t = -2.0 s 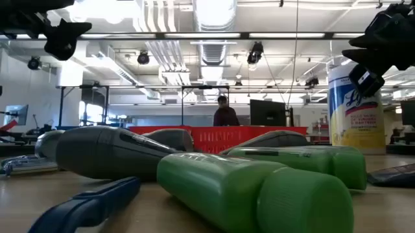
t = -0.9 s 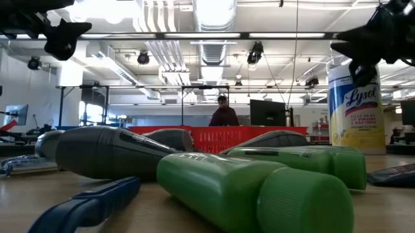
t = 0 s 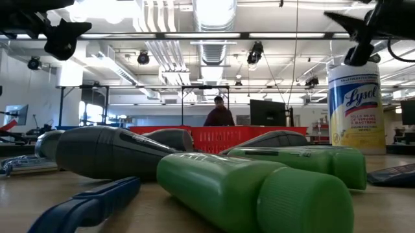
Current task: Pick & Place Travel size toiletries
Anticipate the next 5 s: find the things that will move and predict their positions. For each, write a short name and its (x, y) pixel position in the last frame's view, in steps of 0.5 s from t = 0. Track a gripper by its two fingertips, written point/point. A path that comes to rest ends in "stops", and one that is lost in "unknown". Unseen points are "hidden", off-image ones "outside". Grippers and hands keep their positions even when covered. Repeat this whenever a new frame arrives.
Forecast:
green travel bottle: (297, 168) (297, 168) (297, 168) (297, 168) (296, 167) (294, 165) (292, 164) (290, 164) stops
green travel bottle: (314, 161) (314, 161) (314, 161) (314, 161) (314, 161) (313, 161) (310, 160) (308, 160) stops
robot's left gripper: (92, 31)/(76, 9) (92, 31)/(77, 10) (92, 33)/(76, 12) (92, 35)/(76, 14) (93, 35)/(78, 13) (95, 30)/(82, 8) (94, 31)/(84, 3) (98, 36)/(93, 9) (90, 63)/(85, 36) (54, 83)/(11, 71) (77, 127)/(34, 128)
robot's right gripper: outside/(322, 13) outside outside outside outside (368, 48)/(371, 58) (267, 110)/(278, 117) (254, 109)/(272, 117) (275, 86)/(292, 91) (299, 86)/(308, 90) (303, 84)/(309, 88)

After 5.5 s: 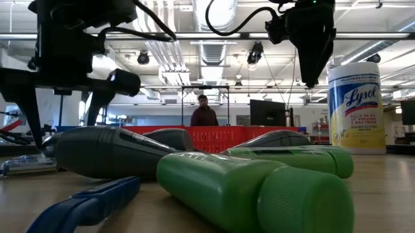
gray roll-on bottle: (67, 146) (69, 146) (80, 130) (96, 102) (97, 115) hidden hidden hidden hidden hidden hidden
gray roll-on bottle: (272, 146) (272, 146) (272, 146) (272, 146) (272, 146) (272, 146) (272, 146) (272, 146) (261, 142) (213, 50) (200, 28)
green travel bottle: (288, 163) (288, 163) (288, 163) (288, 163) (288, 163) (288, 163) (288, 163) (288, 163) (303, 170) stops
green travel bottle: (306, 160) (306, 160) (306, 160) (306, 160) (306, 160) (306, 160) (306, 160) (306, 160) (368, 166) (367, 170) (367, 170)
robot's left gripper: (85, 148)/(40, 152) (84, 163)/(40, 167) (85, 143)/(49, 145) (115, 86)/(126, 80) (102, 122)/(119, 118) (139, 83)/(152, 65) (127, 78)/(114, 61) (107, 67)/(83, 45) (91, 62)/(73, 44) (136, 37)/(108, 27) (182, 19)/(167, 27)
robot's right gripper: (305, 83)/(310, 88) (303, 84)/(309, 88) (302, 84)/(306, 87) (295, 65)/(306, 71) (292, 64)/(304, 70) (299, 63)/(305, 70) (311, 83)/(284, 96) (280, 139)/(260, 140) (275, 154)/(263, 153) (215, 38)/(219, 67) (201, 17)/(204, 48)

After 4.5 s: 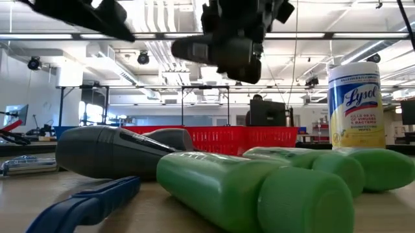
gray roll-on bottle: (213, 50) (200, 28) (197, 28) (189, 35) (162, 123) hidden hidden hidden hidden hidden hidden
red plastic basket: (154, 140) (154, 140) (154, 140) (154, 140) (153, 132) (154, 143) stops
red plastic basket: (213, 140) (213, 140) (213, 140) (213, 140) (212, 132) (212, 141) stops
robot's left gripper: (136, 37)/(108, 27) (182, 19)/(167, 27) (194, 15)/(187, 20) (182, 29)/(176, 33) (151, 60)/(151, 60) (119, 106)/(103, 110) (107, 125)/(66, 129) (103, 158)/(63, 164) (122, 88)/(104, 84) (157, 116)/(153, 119) (165, 139)/(160, 142)
robot's right gripper: (215, 38)/(219, 67) (201, 17)/(204, 48) (196, 12)/(199, 44) (195, 10)/(199, 47) (202, 12)/(208, 53) (220, 39)/(227, 73) (219, 42)/(227, 75) (221, 44)/(229, 77) (229, 41)/(235, 71) (234, 44)/(241, 71) (247, 31)/(255, 56)

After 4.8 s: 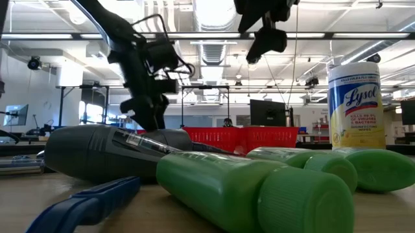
gray roll-on bottle: hidden hidden hidden hidden hidden (81, 135) (97, 102) (103, 104) (106, 114) (108, 125) (109, 127)
robot's left gripper: (164, 136)/(159, 139) (161, 134)/(158, 133) (154, 114)/(149, 116) (114, 91)/(92, 83) (113, 148)/(84, 152) (104, 144)/(87, 145) (103, 96)/(118, 92) (97, 128)/(117, 124) (134, 89)/(129, 74) (121, 89)/(103, 74) (162, 117)/(159, 109)
robot's right gripper: (241, 32)/(249, 60) (251, 36)/(258, 58) (254, 42)/(261, 65) (255, 44)/(261, 66) (255, 45)/(261, 68) (258, 46)/(262, 67) (256, 47)/(260, 67) (256, 47)/(260, 68) (262, 49)/(262, 70) (272, 65)/(256, 84) (303, 58)/(284, 77)

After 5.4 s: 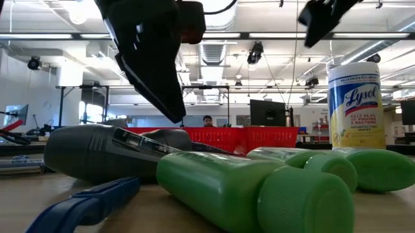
gray roll-on bottle: (150, 148) (101, 153) (99, 153) (102, 151) (106, 149) (113, 115) (108, 102) (102, 122) (112, 126) hidden hidden
robot's left gripper: (179, 119)/(184, 114) (155, 129)/(164, 127) (131, 123)/(153, 114) (107, 172)/(121, 184) (120, 170)/(123, 177) (133, 79)/(145, 81) (101, 115)/(117, 115) (87, 119)/(111, 122) (118, 99)/(135, 97) (140, 80)/(143, 56) (142, 133)/(148, 121)
robot's right gripper: (335, 18)/(309, 48) (371, 14)/(345, 50) (371, 23)/(344, 55) (371, 26)/(344, 57) (370, 27)/(345, 58) (369, 28)/(346, 58) (354, 31)/(339, 59) (354, 31)/(339, 59) (355, 33)/(341, 60) (357, 36)/(342, 63) (366, 37)/(347, 65)

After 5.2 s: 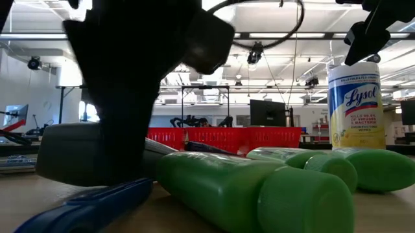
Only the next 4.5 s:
gray roll-on bottle: (108, 155) (112, 155) (137, 104) (124, 108) (111, 113) (112, 115) stops
robot's left gripper: (129, 163)/(131, 169) (114, 167)/(103, 175) (139, 127)/(139, 124) (124, 80)/(138, 78) (107, 121)/(122, 119) (108, 102)/(129, 98) (103, 64)/(107, 34) (101, 100)/(76, 80) (90, 82)/(66, 77) (81, 60)/(55, 54)
robot's right gripper: (368, 37)/(348, 66) (369, 38)/(349, 67) (367, 40)/(348, 68) (356, 38)/(341, 66) (352, 39)/(343, 67) (352, 38)/(343, 67) (354, 38)/(343, 67) (406, 53)/(376, 90) (357, 78)/(404, 105) (307, 122)/(386, 133)

